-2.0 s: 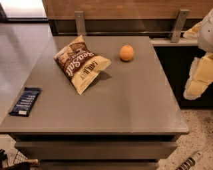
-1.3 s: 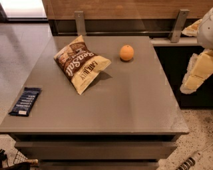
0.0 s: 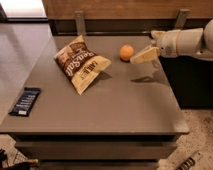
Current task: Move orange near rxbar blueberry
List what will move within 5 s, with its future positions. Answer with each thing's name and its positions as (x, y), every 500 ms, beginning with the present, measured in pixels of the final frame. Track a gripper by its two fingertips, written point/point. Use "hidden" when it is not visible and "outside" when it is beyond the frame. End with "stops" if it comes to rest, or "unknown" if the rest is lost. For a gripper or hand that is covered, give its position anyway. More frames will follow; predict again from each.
orange: (127, 53) (127, 53) (127, 53) (127, 53) (127, 53) (122, 53) (119, 53) (119, 53) (120, 47) (122, 40) (124, 36)
robot gripper: (132, 61)/(152, 33) (129, 59)/(150, 33) (125, 61)/(145, 37) (120, 63)/(139, 43) (114, 65)/(131, 48) (114, 61)/(123, 51) (113, 60)/(119, 52) (113, 60)/(119, 52) (114, 54)/(120, 46) (116, 47)/(122, 39) (118, 44)/(124, 35)

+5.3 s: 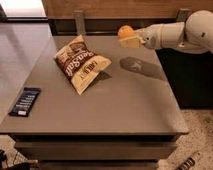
orange: (126, 34) (122, 39) (114, 42) (107, 45) (105, 47) (92, 65) (75, 82) (58, 95) (49, 105) (47, 106) (46, 106)
robot gripper: (119, 42)/(126, 33) (114, 48)/(121, 38) (106, 53)/(113, 41) (99, 57)/(107, 42) (98, 59)/(105, 45) (85, 77)/(92, 62) (67, 95)/(76, 77) (50, 107)/(59, 89) (42, 117)/(51, 99) (39, 118)/(48, 100) (38, 118)/(47, 100)

